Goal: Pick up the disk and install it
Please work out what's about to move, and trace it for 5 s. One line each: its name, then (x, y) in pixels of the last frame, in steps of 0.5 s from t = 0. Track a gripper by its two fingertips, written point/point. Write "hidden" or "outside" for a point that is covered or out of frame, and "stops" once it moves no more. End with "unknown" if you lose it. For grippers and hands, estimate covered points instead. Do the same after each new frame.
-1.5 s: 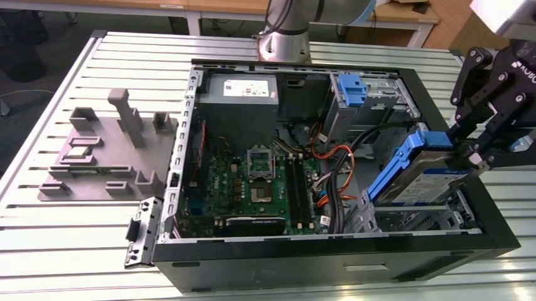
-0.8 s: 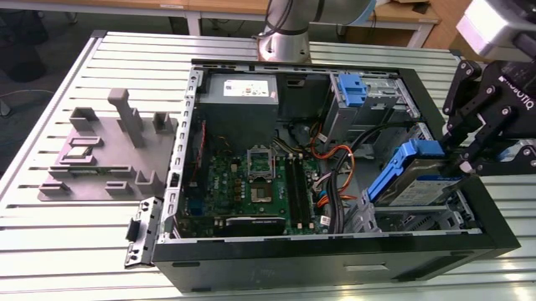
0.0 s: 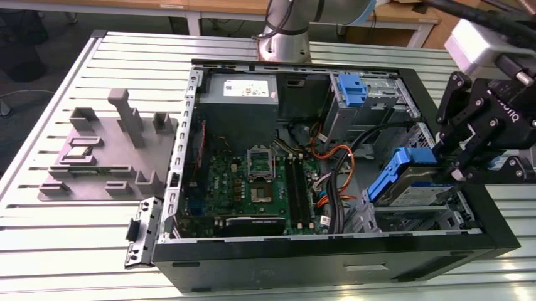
hard disk in blue caddy: (412, 184) (410, 187) (407, 190) (405, 192) (399, 202) (397, 207) stops
gripper: (431, 160)/(439, 178) (427, 164)/(435, 182) (424, 168)/(431, 186) (421, 170)/(429, 188) (421, 170)/(429, 188) (420, 167)/(430, 190) (415, 170)/(424, 192) stops

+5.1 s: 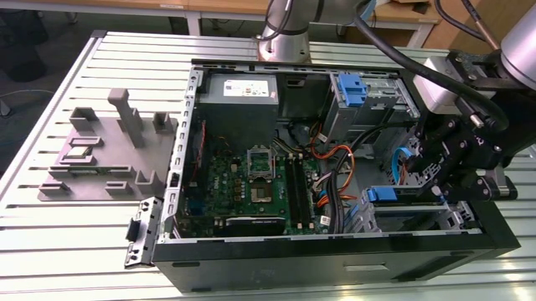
gripper: (413, 170)/(422, 192) (414, 167)/(423, 190) (411, 161)/(420, 183) (408, 154)/(416, 175) (404, 146)/(413, 167) (405, 144)/(413, 164) (410, 145)/(419, 165) (411, 147)/(420, 167) (410, 149)/(418, 169) stops

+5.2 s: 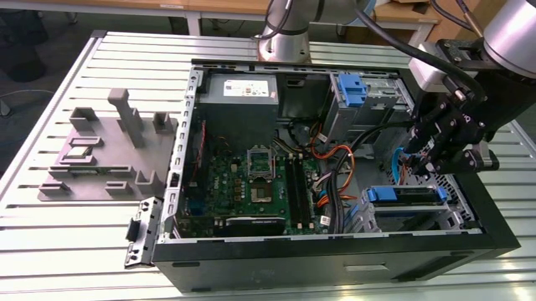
gripper: (409, 151)/(417, 171) (409, 152)/(417, 171) (410, 154)/(416, 169) (410, 156)/(415, 167) (411, 157)/(415, 166) (412, 160)/(414, 164) (412, 160)/(414, 164) (412, 160)/(413, 164) (411, 163)/(413, 167) (412, 165)/(414, 169) (415, 170)/(416, 174)

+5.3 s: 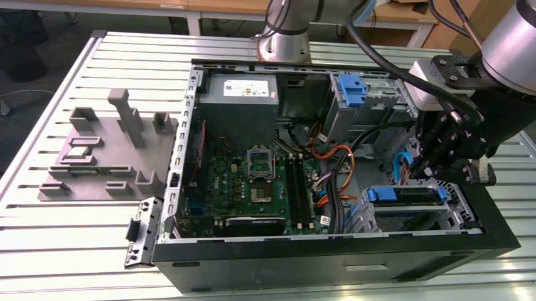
gripper: (415, 170)/(416, 174) (417, 173)/(418, 177) (417, 175)/(419, 179) (416, 176)/(418, 180) (415, 177)/(417, 181) (415, 178)/(416, 182) (414, 178)/(416, 182) stops

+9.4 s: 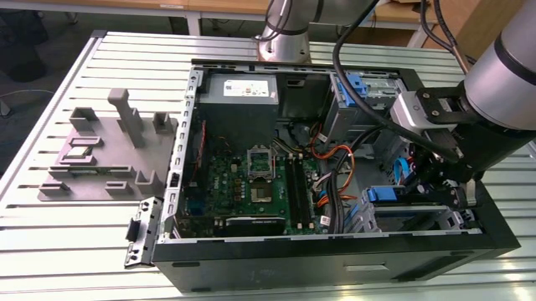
gripper: (410, 185)/(411, 189) (409, 184)/(412, 191) (409, 183)/(412, 192) (411, 180)/(415, 189) (415, 176)/(419, 185) (420, 171)/(424, 181) (420, 170)/(424, 180) (416, 171)/(419, 180) stops

